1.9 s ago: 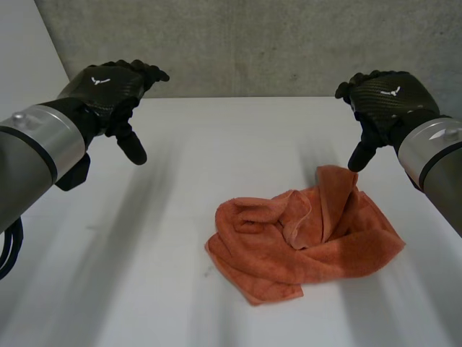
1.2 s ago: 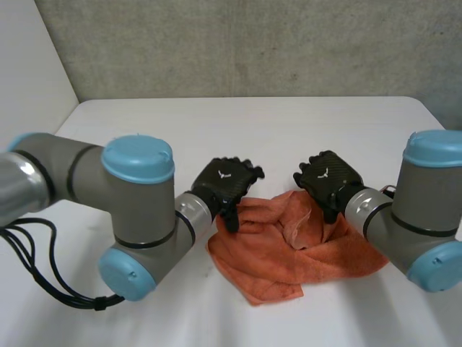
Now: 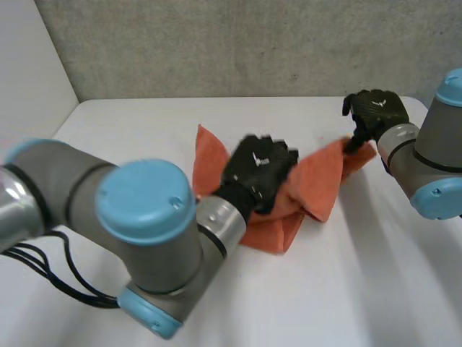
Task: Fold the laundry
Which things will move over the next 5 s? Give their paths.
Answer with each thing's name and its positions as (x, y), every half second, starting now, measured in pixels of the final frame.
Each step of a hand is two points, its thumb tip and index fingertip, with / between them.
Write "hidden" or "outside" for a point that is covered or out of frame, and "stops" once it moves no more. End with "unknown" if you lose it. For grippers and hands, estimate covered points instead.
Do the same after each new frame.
orange towel: (273, 189) (282, 198) (286, 202) (286, 202) (286, 203) (287, 211) (278, 165) (262, 81) (245, 30) (229, 186) (228, 199)
left robot hand: (266, 210)/(295, 160) (236, 186)/(263, 134) (214, 181)/(237, 131) (206, 185)/(228, 137) (219, 191)/(245, 144) (222, 173)/(242, 148) outside outside (128, 35)/(133, 11) (162, 238)/(176, 213) (154, 208)/(174, 174)
right robot hand: (347, 150)/(345, 114) (335, 224)/(331, 168) (321, 240)/(323, 203) (309, 232)/(316, 207) (302, 204)/(301, 184) (306, 182)/(299, 167) outside outside (354, 19)/(346, 3) (315, 208)/(301, 185) (314, 225)/(299, 203)

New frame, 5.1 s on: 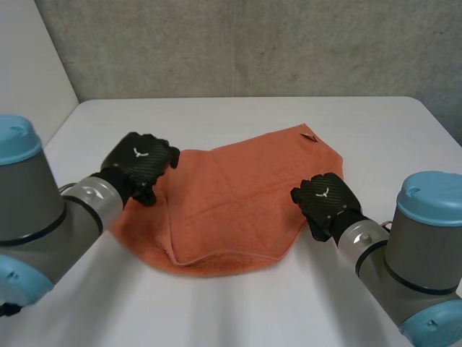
orange towel: (228, 202) (228, 202) (226, 198) (236, 207) (228, 65) (236, 141) (239, 167) (239, 164) (237, 162) (230, 166) (236, 158)
left robot hand: (152, 202)/(174, 166) (155, 228)/(175, 213) (144, 197)/(161, 181) (119, 227)/(135, 211) outside (107, 175)/(113, 159) (90, 156)/(96, 140) (69, 132)/(74, 117) (68, 129)/(73, 115) (72, 148)/(79, 134) (81, 156)/(88, 143)
right robot hand: (313, 228)/(299, 206) (314, 231)/(300, 209) (318, 219)/(305, 197) (335, 232)/(319, 211) outside (320, 198)/(308, 180) (330, 211)/(323, 184) (342, 226)/(343, 189) (345, 217)/(348, 200) (376, 186)/(374, 173) (379, 182)/(369, 165)

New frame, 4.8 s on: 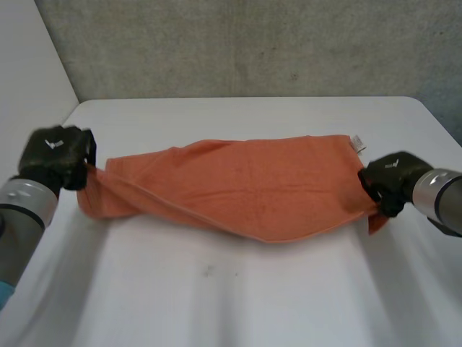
orange towel: (238, 188) (235, 112) (231, 75) (226, 166) (227, 165) (232, 171) (253, 201) (245, 190) (249, 189) (253, 187) (259, 188)
left robot hand: (84, 176)/(92, 163) (77, 126)/(82, 112) (75, 103)/(80, 87) (92, 171)/(98, 156) (88, 173)/(93, 158) (82, 186)/(88, 173) (73, 215)/(82, 205) (107, 163)/(114, 152) (116, 178)/(127, 135) (124, 191)/(137, 123) (125, 197)/(137, 129)
right robot hand: (380, 209)/(370, 194) (376, 141)/(367, 121) (369, 110)/(362, 87) (359, 205)/(350, 184) (367, 207)/(364, 185) (391, 208)/(385, 195) (442, 227)/(424, 211) (375, 161)/(365, 144) (384, 189)/(372, 155) (392, 207)/(378, 160) (393, 188)/(381, 143)

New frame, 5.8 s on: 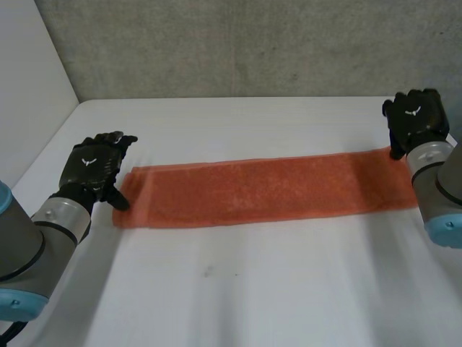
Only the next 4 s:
right robot hand: (395, 156)/(385, 116) (415, 196)/(408, 164) (418, 207)/(413, 189) outside outside (426, 213)/(421, 190) (427, 202)/(423, 182) (426, 196)/(422, 177) (423, 198)/(419, 177)

